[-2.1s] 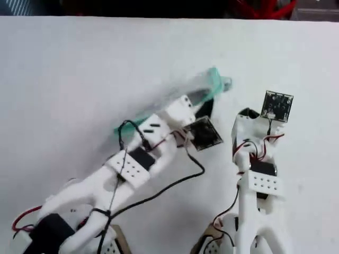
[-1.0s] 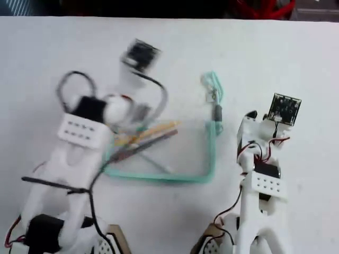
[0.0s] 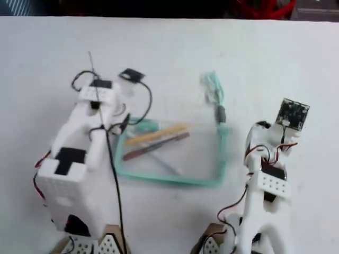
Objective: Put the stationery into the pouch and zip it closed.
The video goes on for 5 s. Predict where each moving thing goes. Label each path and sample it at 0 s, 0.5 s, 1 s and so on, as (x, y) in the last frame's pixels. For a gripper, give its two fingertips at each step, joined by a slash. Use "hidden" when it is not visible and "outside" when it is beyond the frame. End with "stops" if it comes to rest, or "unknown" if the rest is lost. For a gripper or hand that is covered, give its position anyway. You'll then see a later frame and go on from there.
clear pouch with teal trim: (172, 152) (176, 150) (181, 148) (187, 149) (185, 148) (189, 138) (186, 130) (188, 131) (188, 131) (186, 126) (186, 126)
yellow pencil: (158, 134) (162, 132) (167, 130) (175, 128) (175, 129) (172, 123) (171, 119) (172, 118) (172, 118) (172, 113) (172, 113)
dark red pen: (156, 147) (161, 144) (165, 142) (172, 141) (172, 140) (172, 134) (172, 129) (172, 130) (172, 129) (172, 123) (171, 123)
white pen: (155, 155) (159, 153) (163, 151) (169, 149) (170, 148) (172, 142) (173, 138) (174, 139) (174, 139) (172, 132) (172, 132)
green glue stick: (144, 126) (149, 124) (154, 123) (160, 121) (161, 120) (157, 117) (155, 115) hidden hidden (155, 109) (155, 109)
left gripper: (115, 133)/(119, 134) (122, 130)/(126, 132) (129, 128)/(132, 129) (142, 116)/(146, 118) (133, 103)/(137, 104) (132, 104)/(136, 105) (132, 105)/(136, 106) (157, 135)/(160, 137) (166, 143)/(170, 144) (159, 120)/(163, 121) (134, 101)/(138, 101)
right gripper: (260, 122)/(264, 122) (244, 122)/(248, 122) (229, 122)/(232, 122) (205, 112)/(209, 112) (222, 133)/(226, 133) (217, 118)/(220, 118) (213, 106)/(217, 106) (218, 105)/(222, 105) (233, 110)/(236, 110) (233, 110)/(236, 110) (244, 110)/(248, 110)

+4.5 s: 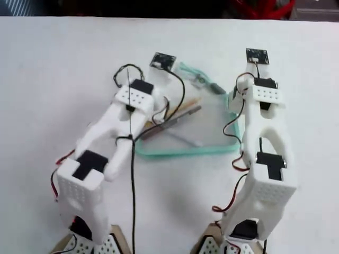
left gripper: (159, 120)/(163, 121) (134, 101)/(138, 101) (109, 82)/(113, 82) (87, 95)/(91, 95) (66, 116)/(69, 116) (45, 137)/(48, 137) (69, 124)/(72, 124) (92, 137)/(95, 137) (99, 171)/(102, 172) (99, 175)/(103, 176) (99, 175)/(103, 176)
right gripper: (233, 110)/(236, 110) (244, 110)/(248, 110) (256, 110)/(259, 111) (254, 120)/(258, 121) (249, 133)/(253, 133) (244, 146)/(248, 146) (224, 131)/(227, 131) (222, 123)/(226, 123) (224, 140)/(227, 140) (220, 165)/(223, 164) (211, 176)/(214, 175)

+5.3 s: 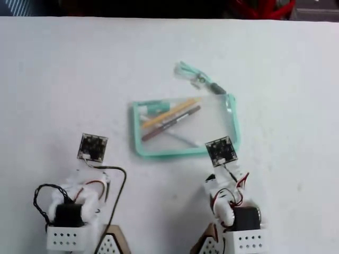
left gripper: (99, 175)/(103, 176) (92, 174)/(96, 175) (88, 174)/(91, 174) stops
right gripper: (211, 176)/(214, 175) (213, 175)/(217, 174) (220, 172)/(224, 172) (228, 172)/(231, 172) stops

